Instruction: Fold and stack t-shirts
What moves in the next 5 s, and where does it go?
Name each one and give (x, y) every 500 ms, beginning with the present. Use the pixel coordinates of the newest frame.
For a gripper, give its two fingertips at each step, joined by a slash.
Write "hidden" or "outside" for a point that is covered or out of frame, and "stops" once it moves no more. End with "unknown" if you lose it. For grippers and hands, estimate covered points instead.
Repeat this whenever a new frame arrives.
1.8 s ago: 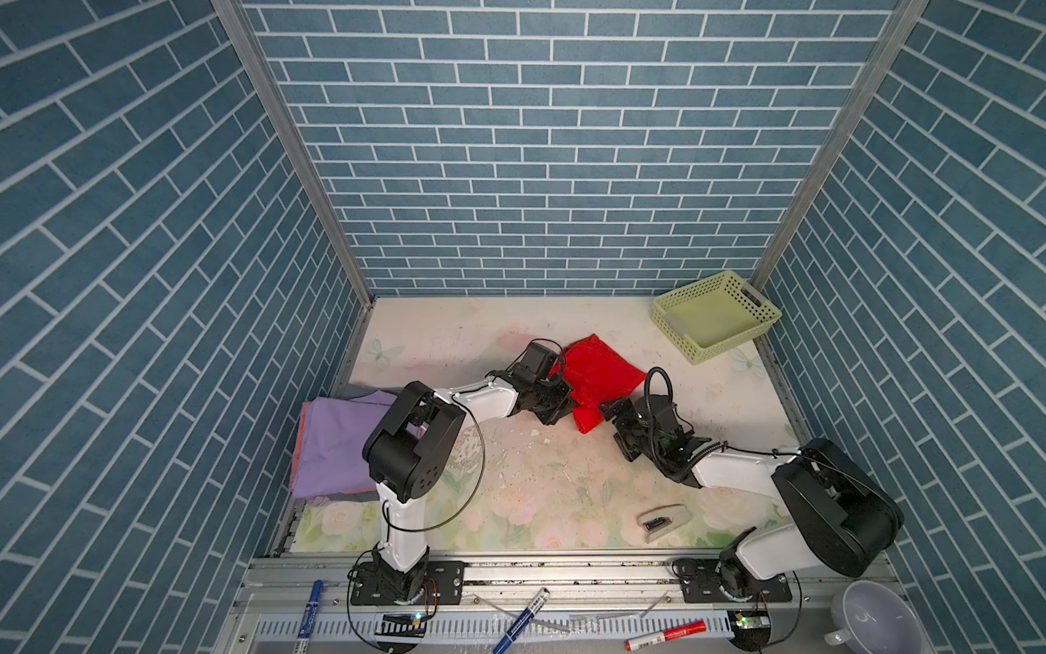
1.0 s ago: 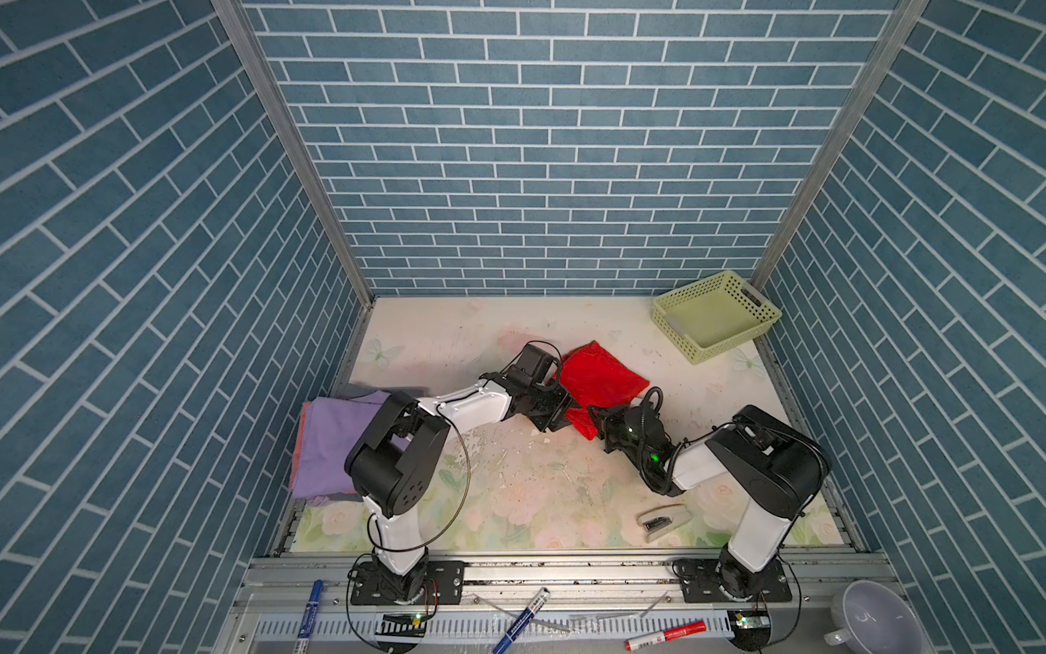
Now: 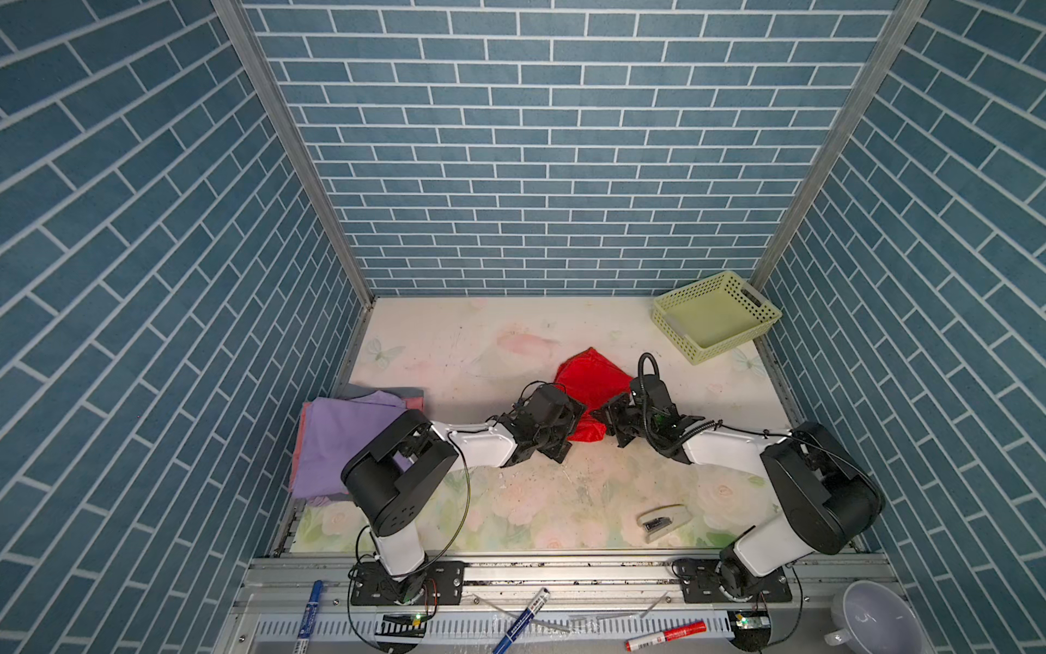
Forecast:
red t-shirt: (592, 391) (590, 392) (592, 396) (584, 396) (539, 402) (454, 381) (418, 380) (387, 401) (381, 413) (376, 427) (368, 437)
left gripper: (577, 428)/(574, 415) (580, 425)/(574, 414) (592, 420)/(583, 412) (578, 423)/(571, 415) (527, 411)/(523, 405) (456, 366)/(453, 360) (414, 364)/(411, 357) (376, 389)/(373, 382) (374, 420)/(372, 412) (369, 436)/(378, 419) (356, 422)/(373, 403)
right gripper: (593, 417)/(603, 407) (597, 412)/(608, 402) (600, 417)/(613, 405) (600, 406)/(613, 398) (635, 381)/(651, 368) (663, 372)/(680, 359) (661, 366)/(677, 352) (656, 365)/(672, 350) stops

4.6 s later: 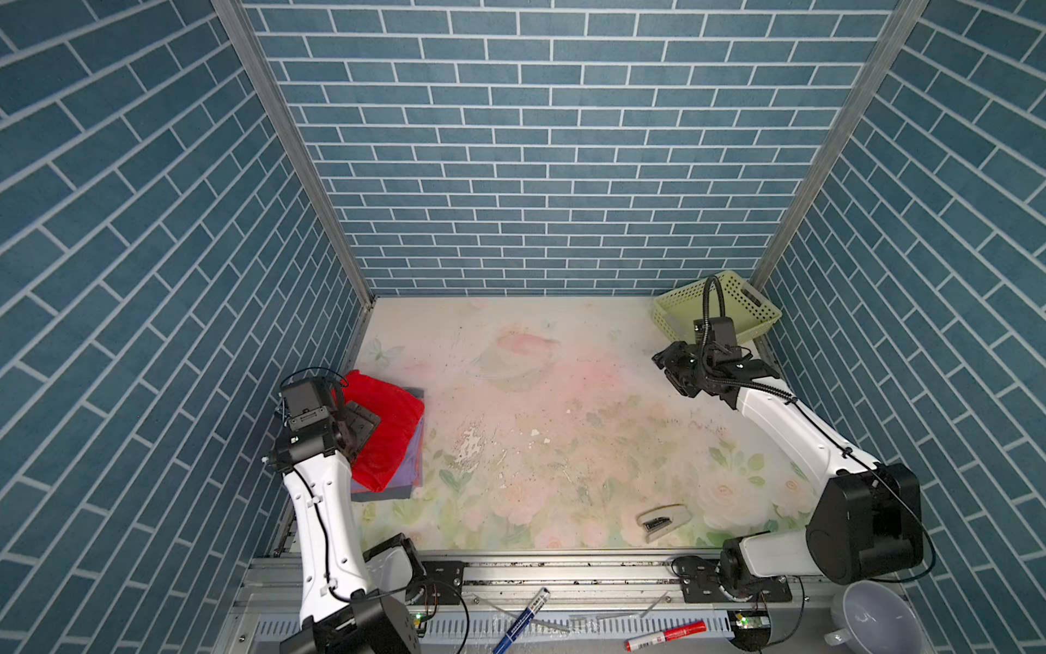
red t-shirt: (374, 430) (366, 438) (365, 440) (360, 441) (354, 441) stops
left gripper: (368, 438)/(379, 419) (353, 419)/(371, 399) (373, 405)/(391, 387) (376, 398)/(392, 382) (366, 396)/(379, 382) (374, 395)/(378, 378) (413, 391)/(406, 369) (417, 401)/(410, 385) (414, 396)/(407, 386) (409, 384)/(403, 378) (414, 370)/(407, 357)
right gripper: (652, 360)/(670, 345) (651, 360)/(668, 345) (651, 358)/(668, 344) (662, 356)/(681, 342) (673, 357)/(694, 343) (677, 360)/(698, 346) (676, 362)/(698, 347) (691, 368)/(714, 350) (701, 377)/(724, 358) stops

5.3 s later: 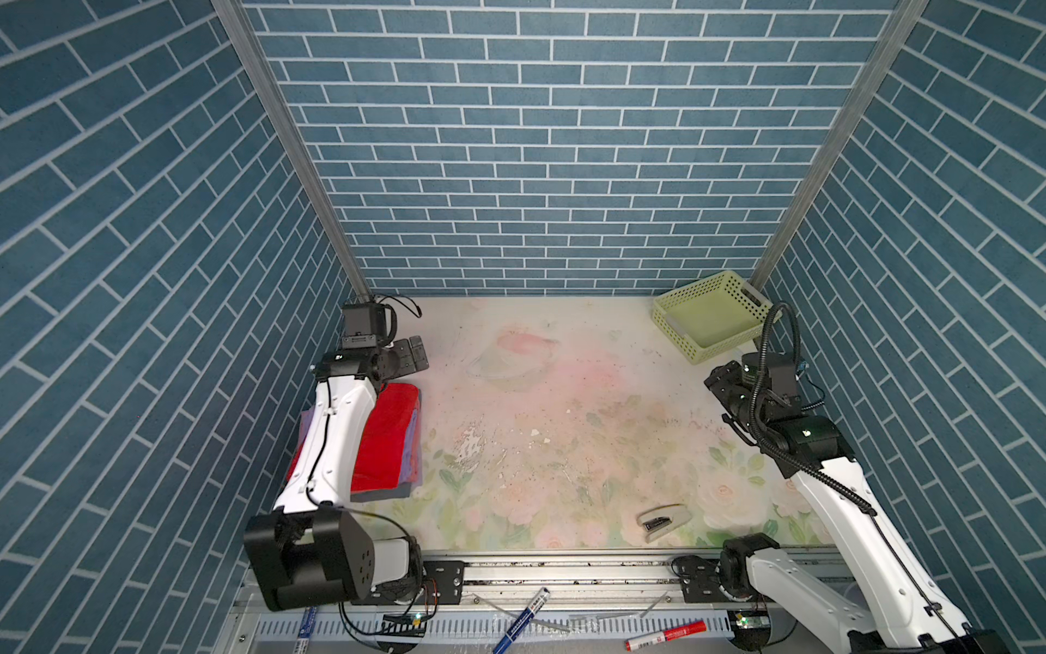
left gripper: (427, 366)/(420, 338) (422, 380)/(394, 370) (430, 389)/(393, 383) (438, 388)/(396, 384) (446, 385)/(393, 388) stops
right gripper: (704, 383)/(727, 363) (715, 379)/(740, 355) (723, 379)/(747, 352) (726, 379)/(762, 359) (722, 382)/(782, 385) (704, 400)/(767, 413) (696, 394)/(756, 403) stops

